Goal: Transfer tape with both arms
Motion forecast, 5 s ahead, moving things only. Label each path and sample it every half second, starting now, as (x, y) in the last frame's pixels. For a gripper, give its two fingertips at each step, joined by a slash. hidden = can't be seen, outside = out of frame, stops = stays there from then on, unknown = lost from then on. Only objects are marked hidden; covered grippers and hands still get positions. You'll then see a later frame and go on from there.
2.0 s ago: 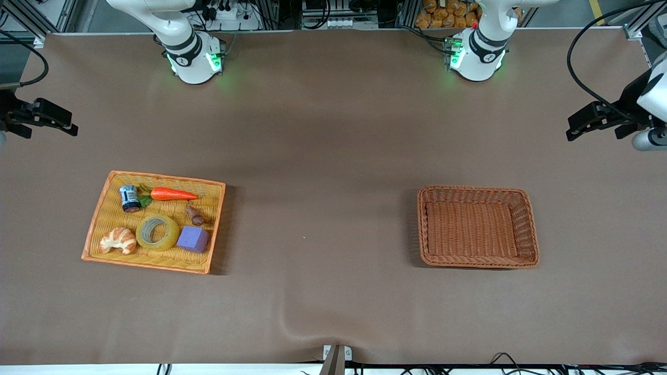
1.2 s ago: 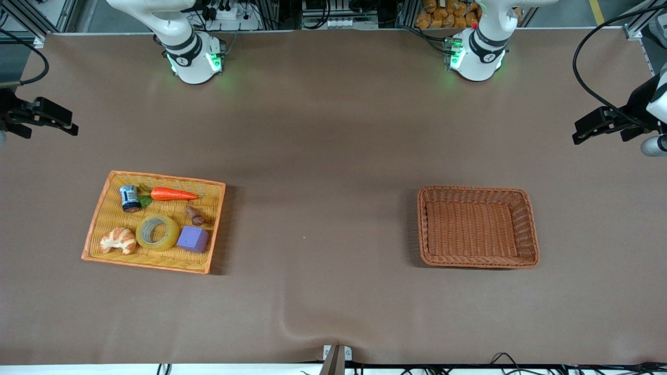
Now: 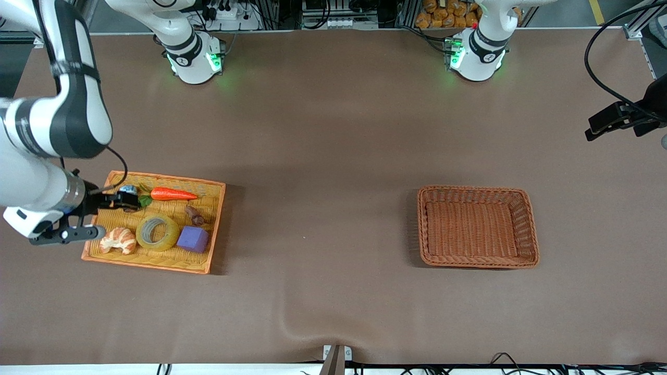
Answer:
yellow tape roll: (157, 232) (157, 232) (157, 232) (157, 232) (159, 231) (162, 230) (165, 228) (198, 225) (245, 216) (330, 188) (347, 183)
robot's left gripper: (589, 137)/(633, 133) (584, 138)/(628, 134) (582, 138)/(626, 134) (583, 138)/(627, 134) (579, 131)/(623, 127) (576, 135)/(620, 132) (574, 140)/(618, 137) (571, 143)/(615, 140) (550, 147)/(593, 144) (533, 155)/(575, 151) (522, 178)/(562, 174)
robot's right gripper: (98, 210)/(134, 206) (100, 238)/(133, 235) (115, 238)/(145, 235) (129, 225)/(157, 225) (139, 221)/(160, 223) (150, 223)/(157, 224) (147, 226)/(154, 226) (142, 231)/(150, 231) (225, 218)/(232, 217) (318, 184)/(325, 185) (326, 179)/(340, 181)

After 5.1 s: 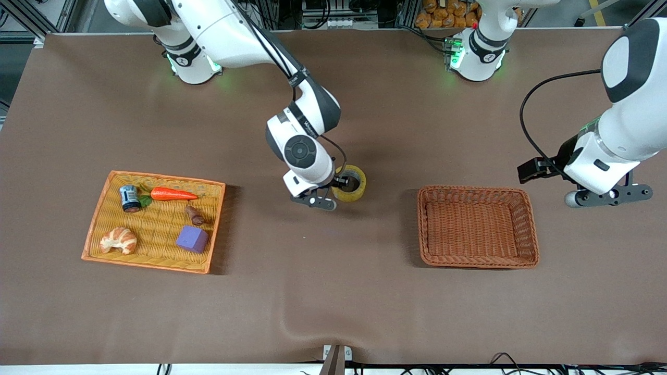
yellow tape roll: (348, 182) (348, 182) (348, 182) (348, 182) (348, 182) (349, 182) (361, 187) (408, 203) (483, 218) (477, 219) (477, 219)
robot's left gripper: (522, 180)/(561, 176) (479, 193)/(517, 193) (394, 185)/(429, 189) (351, 178)/(381, 181) (352, 176)/(379, 179) (352, 179)/(374, 182) (360, 186)/(367, 186) (440, 209)/(448, 210) (495, 221)/(502, 221) (501, 231)/(525, 234) (572, 190)/(616, 193)
robot's right gripper: (321, 182)/(340, 186) (255, 214)/(284, 217) (167, 236)/(197, 233) (117, 218)/(146, 211) (98, 195)/(132, 187) (88, 190)/(124, 183) (51, 172)/(88, 168) (47, 158)/(87, 157) (43, 155)/(82, 156) (30, 153)/(70, 155) (35, 144)/(74, 148)

